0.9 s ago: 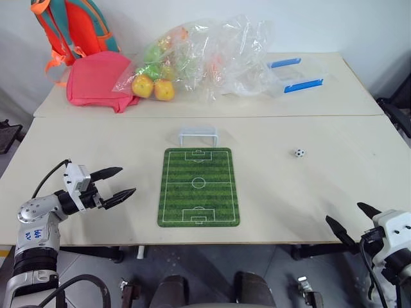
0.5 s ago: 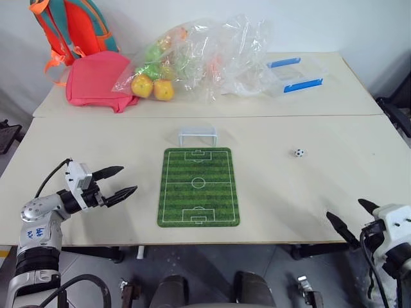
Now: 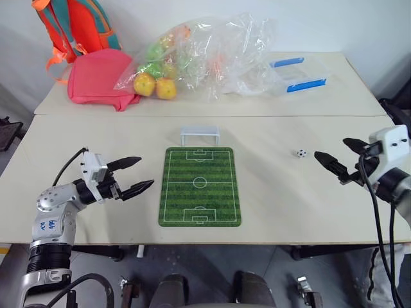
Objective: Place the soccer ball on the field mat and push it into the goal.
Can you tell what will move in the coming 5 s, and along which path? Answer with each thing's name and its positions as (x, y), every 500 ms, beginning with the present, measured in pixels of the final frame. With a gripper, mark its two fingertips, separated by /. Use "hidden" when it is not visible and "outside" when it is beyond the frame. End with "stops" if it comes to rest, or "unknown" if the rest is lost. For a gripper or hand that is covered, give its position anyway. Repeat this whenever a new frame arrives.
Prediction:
small black-and-white soccer ball: (299, 153) hidden hidden (272, 147) (230, 179) (189, 210) (190, 213) (191, 214) (191, 214) (191, 202) (191, 153)
left gripper: (142, 158)/(154, 181) (161, 153)/(172, 179) (158, 154)/(169, 180) (154, 163)/(162, 190) (146, 176)/(152, 204) (138, 189)/(141, 218) (141, 186)/(144, 215) (143, 182)/(146, 212) (144, 179)/(148, 209) (144, 179)/(147, 208) (142, 169)/(148, 196)
right gripper: (315, 153)/(343, 140) (291, 149)/(313, 138) (284, 148)/(297, 140) (263, 150)/(268, 142) (224, 183)/(226, 174) (184, 216)/(184, 205) (186, 224)/(184, 207) (183, 221)/(182, 209) (186, 223)/(185, 219) (188, 212)/(188, 209) (211, 153)/(212, 148)

